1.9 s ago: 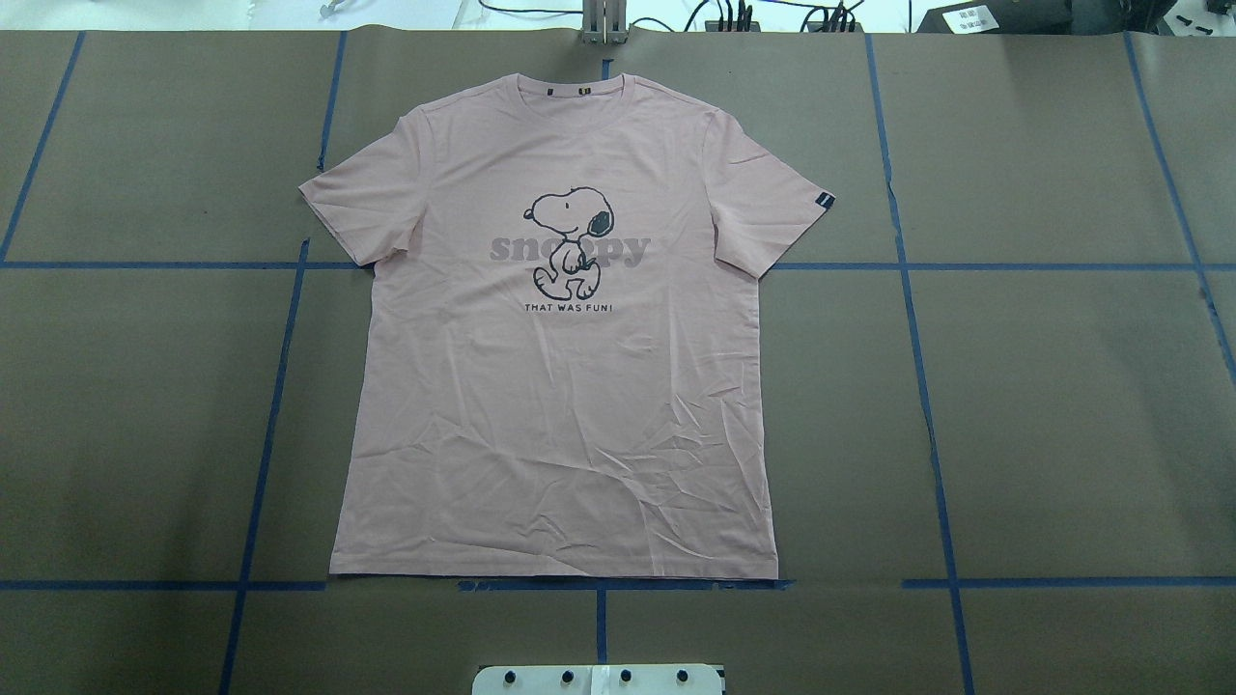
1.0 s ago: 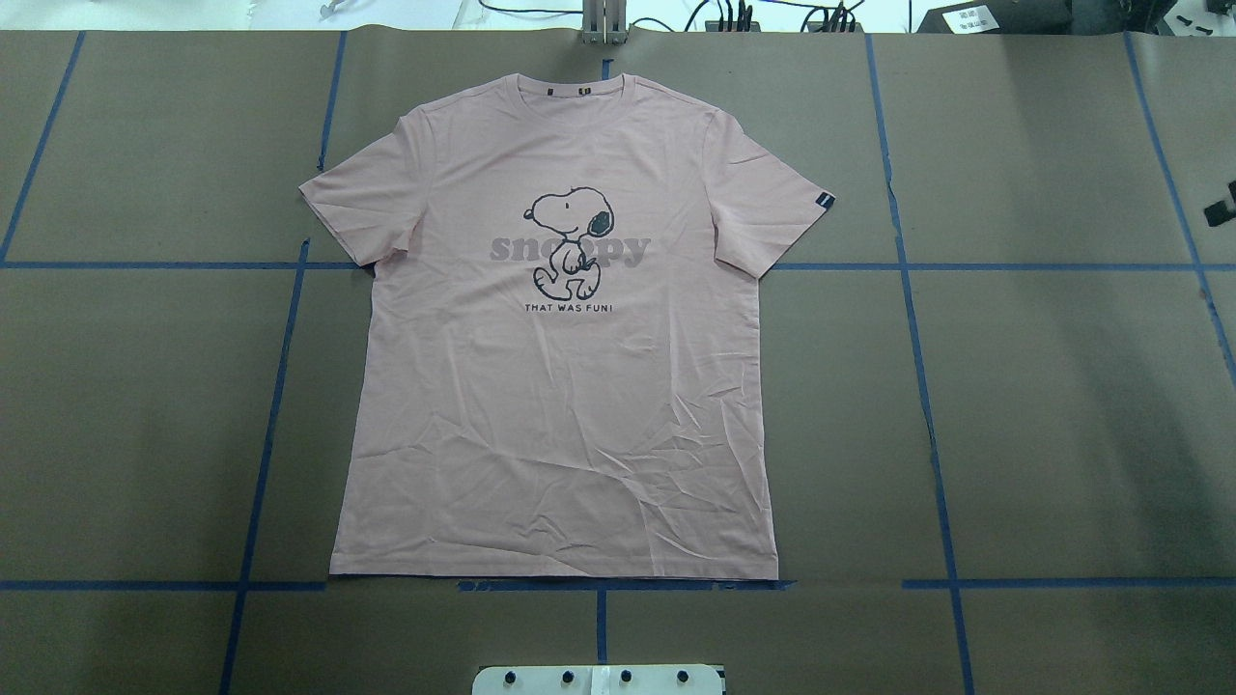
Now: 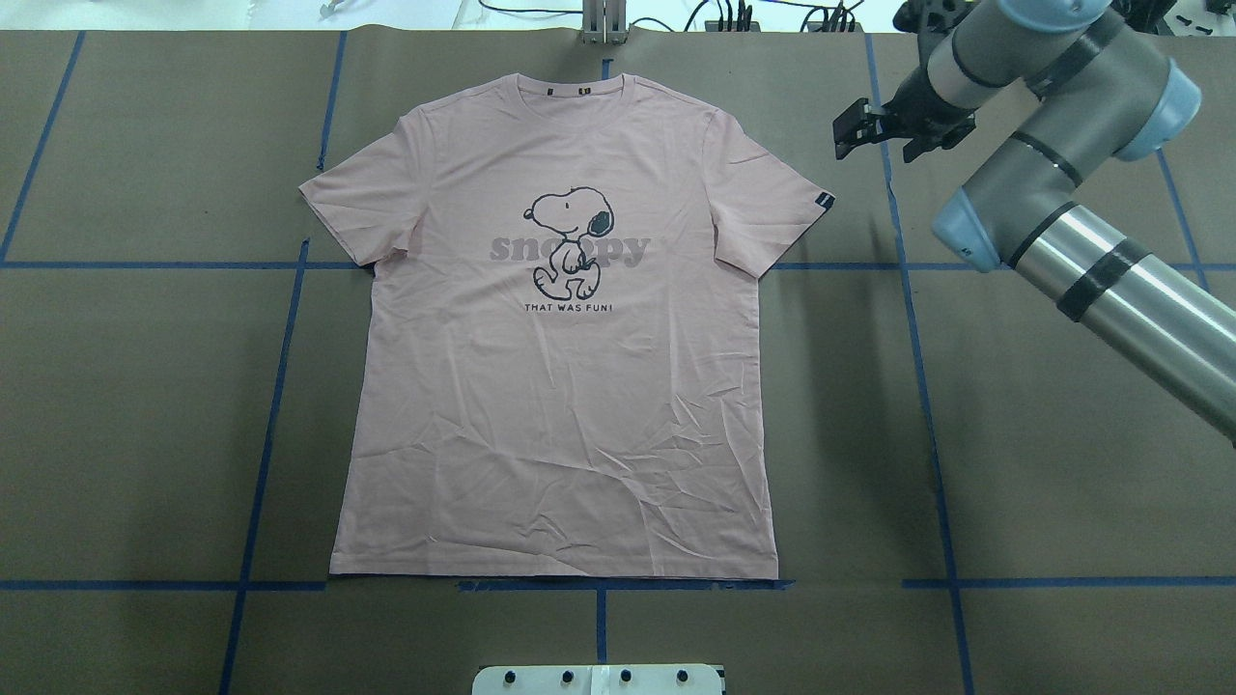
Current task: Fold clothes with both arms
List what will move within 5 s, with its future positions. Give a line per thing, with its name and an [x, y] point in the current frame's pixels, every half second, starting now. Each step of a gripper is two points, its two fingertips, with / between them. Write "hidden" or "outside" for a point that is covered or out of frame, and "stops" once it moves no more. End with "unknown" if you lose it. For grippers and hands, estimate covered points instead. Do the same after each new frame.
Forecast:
robot's left gripper: outside outside/[8, 145] outside/[6, 144] outside/[6, 144] outside/[6, 143] outside/[18, 140] outside/[17, 141] outside/[15, 143] outside/[25, 127] [105, 136]/[181, 131] [220, 162]/[290, 155]
robot's right gripper: [843, 153]/[905, 155] [807, 186]/[868, 185] [796, 195]/[855, 193] [798, 199]/[849, 197] [808, 195]/[819, 195] [772, 171]/[773, 171] [679, 155]/[681, 155] [628, 152]/[635, 152] [613, 156]/[659, 157] [661, 151]/[734, 160] [814, 160]/[894, 159]

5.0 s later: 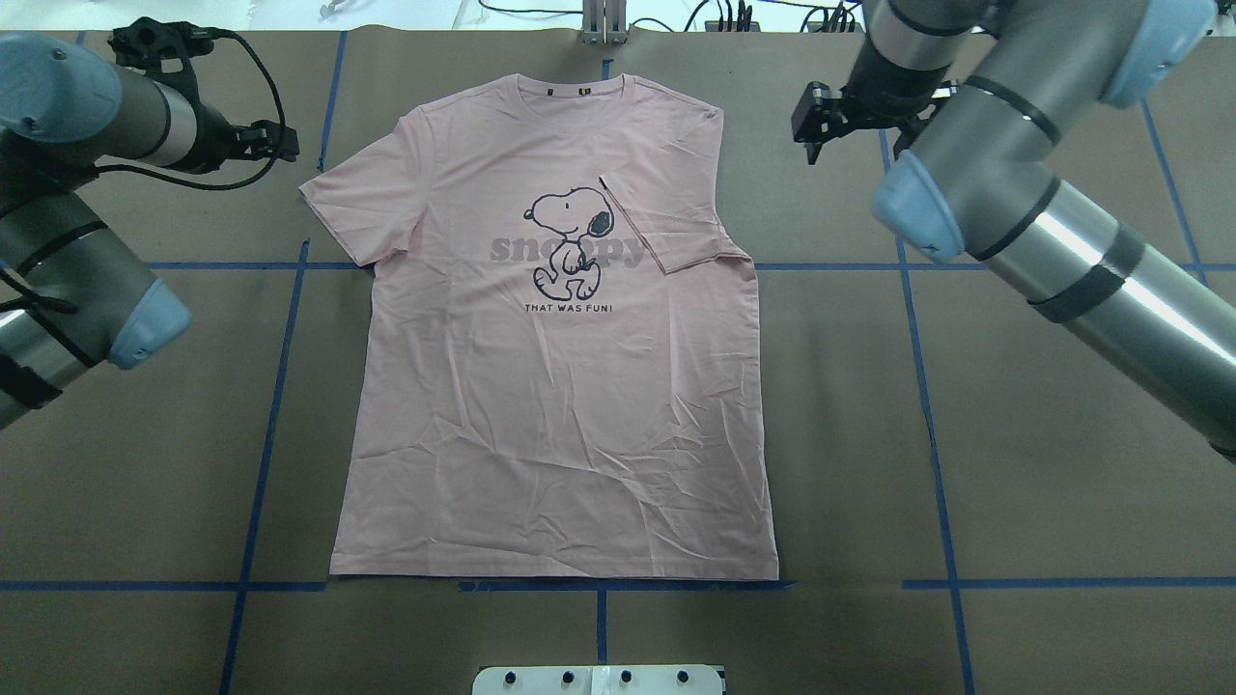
robot's left gripper: [216, 163]/[287, 156] [265, 170]/[329, 167] [282, 184]/[340, 182] [284, 190]/[335, 189] [296, 190]/[330, 190] [320, 177]/[321, 177] [395, 150]/[396, 150] [510, 165]/[511, 165] [501, 173]/[528, 166] [457, 204]/[523, 187] [376, 249]/[457, 237]
robot's right gripper: [806, 160]/[885, 159] [852, 170]/[930, 168] [853, 173]/[931, 172] [850, 173]/[928, 171] [849, 173]/[928, 171] [850, 173]/[928, 172] [850, 174]/[929, 172] [851, 174]/[929, 173] [850, 176]/[929, 175] [848, 192]/[928, 198] [790, 313]/[865, 332]

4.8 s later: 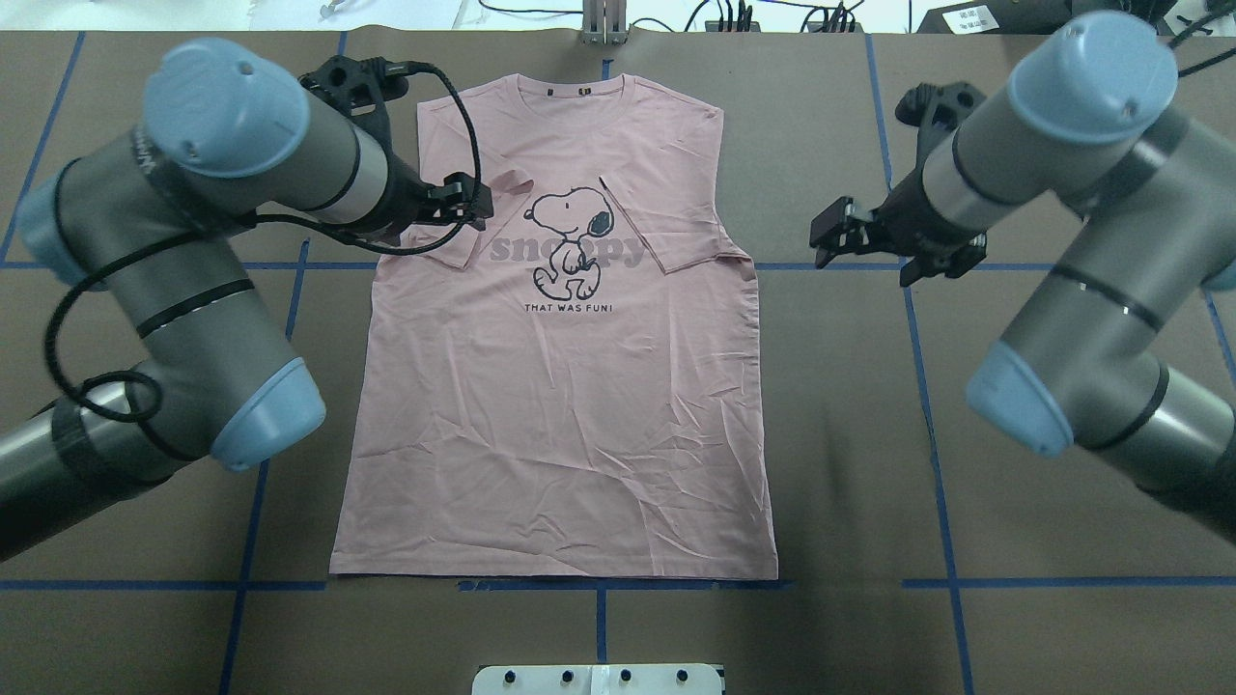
robot's left gripper: [405, 233]/[481, 219] [347, 267]/[429, 257] [343, 268]/[425, 259] [346, 270]/[428, 261] [348, 270]/[431, 261] [349, 270]/[432, 261] [349, 269]/[432, 261] [352, 268]/[434, 260] [352, 334]/[432, 315] [368, 488]/[442, 457] [318, 543]/[392, 509]
robot's right gripper: [820, 260]/[898, 276] [745, 420]/[820, 439] [730, 520]/[808, 535] [724, 540]/[800, 551] [726, 541]/[800, 552] [737, 548]/[811, 559] [748, 557]/[793, 563] [762, 561]/[764, 561] [753, 556]/[755, 556] [753, 536]/[755, 536] [750, 530]/[751, 530]

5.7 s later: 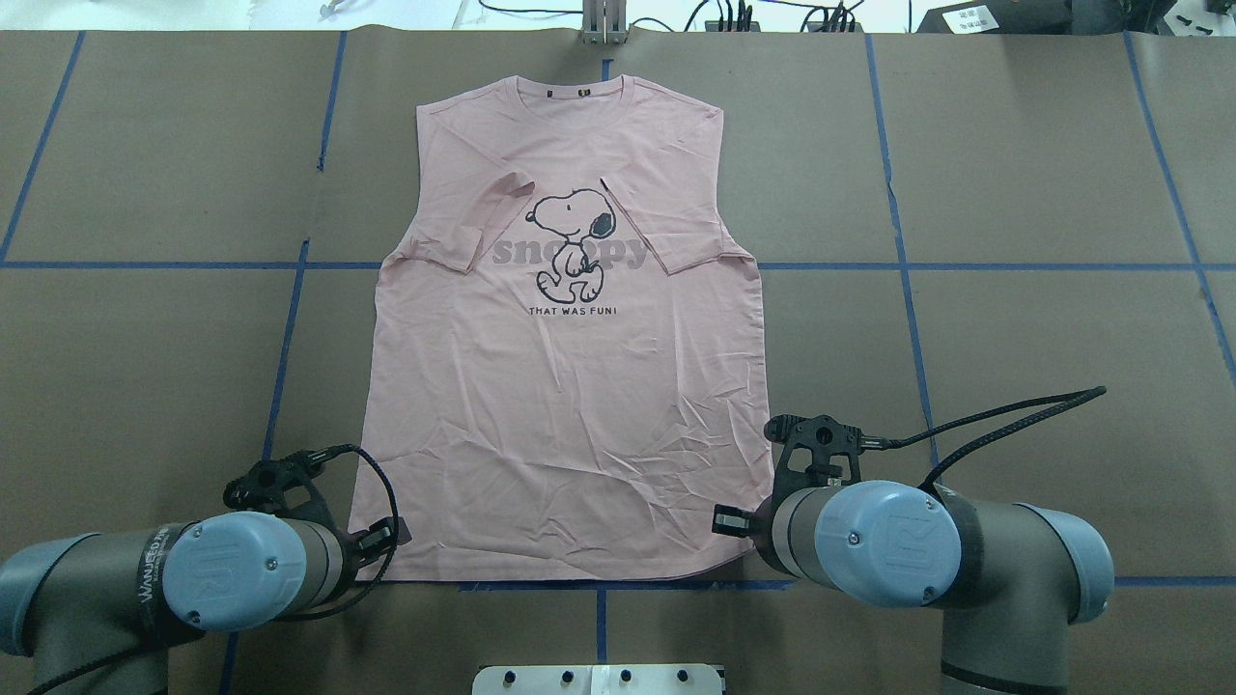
pink Snoopy T-shirt: [566, 344] [566, 344] [566, 344] [573, 362] [588, 399] [603, 435] [609, 430] [608, 380] [608, 335] [607, 315] [611, 301]
robot's left gripper: [318, 577]/[390, 542] [327, 578]/[387, 546] [361, 563]/[365, 561] [375, 563]/[377, 562] [384, 573]/[385, 572] [374, 661]/[376, 660] [386, 664]/[388, 664] [405, 475]/[407, 475] [404, 324]/[406, 324] [394, 242]/[396, 241] [405, 224]/[406, 224]
robot's right gripper: [751, 526]/[753, 527] [752, 522]/[754, 523] [754, 516]/[756, 516] [755, 513]/[757, 514] [786, 566]/[788, 567] [841, 685]/[843, 685] [819, 620]/[821, 620] [800, 417]/[802, 417] [796, 282]/[798, 282] [785, 214]/[787, 214] [783, 175]/[784, 176]

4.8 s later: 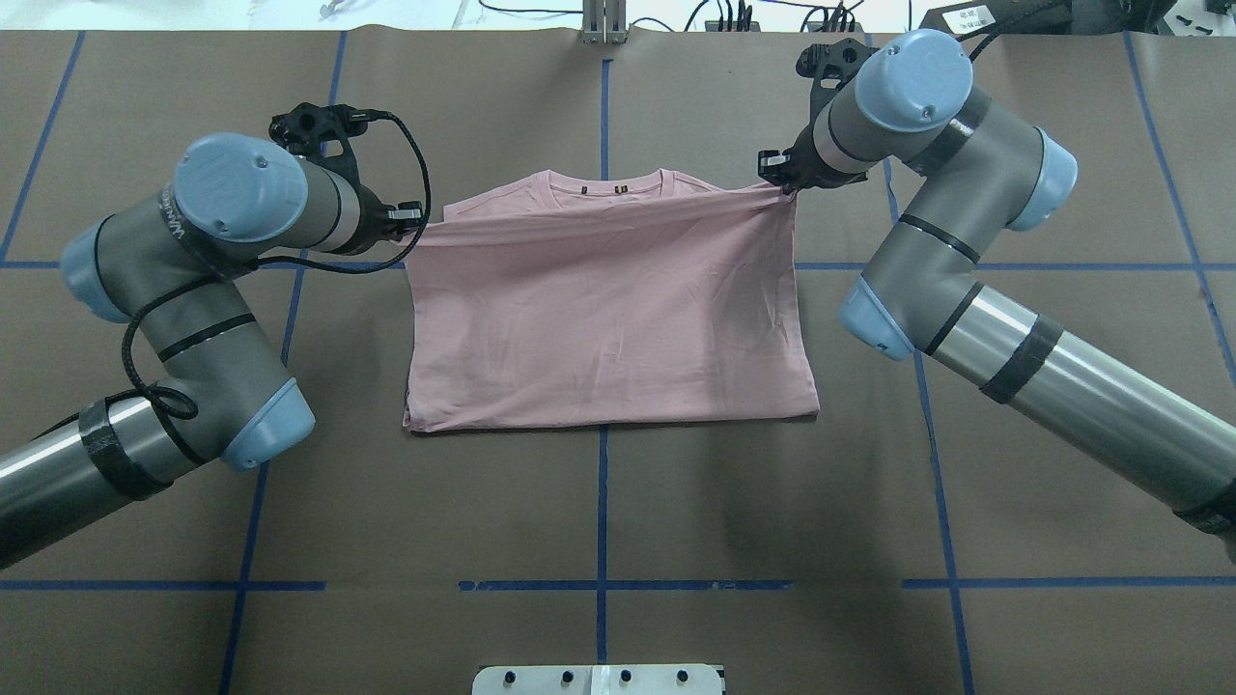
pink Snoopy T-shirt: [608, 305] [613, 298] [614, 297] [614, 297] [614, 297] [614, 297] [614, 297] [613, 297] [613, 297] [638, 327] [686, 388]
robot's left gripper: [395, 232]/[397, 232] [419, 211]/[421, 211] [422, 208]/[425, 207] [393, 210]/[453, 199] [390, 225]/[459, 213] [385, 233]/[454, 221] [386, 234]/[456, 221] stops
robot's right gripper: [787, 188]/[788, 188] [771, 164]/[772, 164] [768, 165]/[771, 166] [743, 178]/[798, 181] [791, 265]/[858, 276] [765, 344]/[833, 358] [770, 363]/[838, 375] [780, 369]/[846, 381] [804, 378]/[814, 380] [819, 398]/[821, 399] [877, 574]/[879, 574]

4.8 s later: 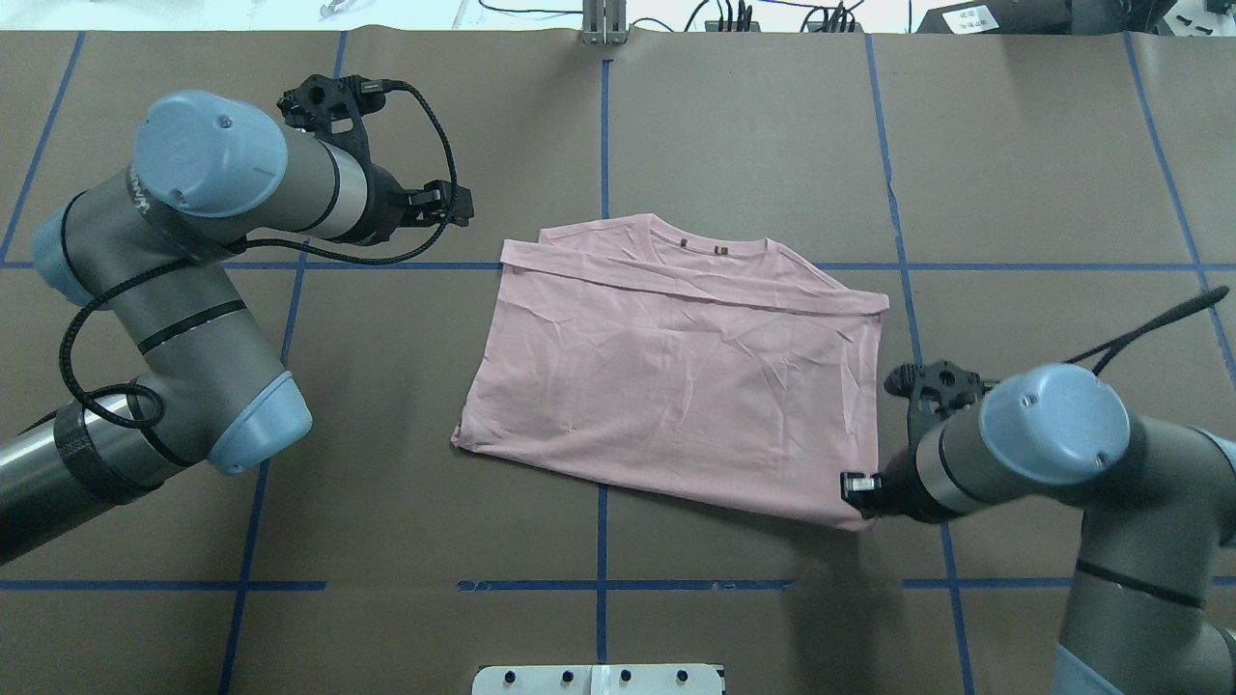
pink Snoopy T-shirt: [678, 371] [703, 422] [726, 469] stops
robot's left gripper: [390, 230]/[462, 217] [395, 240]/[468, 226] [426, 332]/[498, 312] [457, 436]/[527, 412] [460, 455]/[530, 430] [466, 459]/[531, 436] [471, 463]/[530, 441] [499, 456]/[513, 451] [511, 453]/[512, 452] [500, 455]/[516, 449] [475, 468]/[540, 440]
robot's right gripper: [863, 503]/[865, 503] [884, 667]/[890, 668] [809, 586]/[875, 601] [782, 486]/[862, 512] [781, 475]/[861, 501] stops

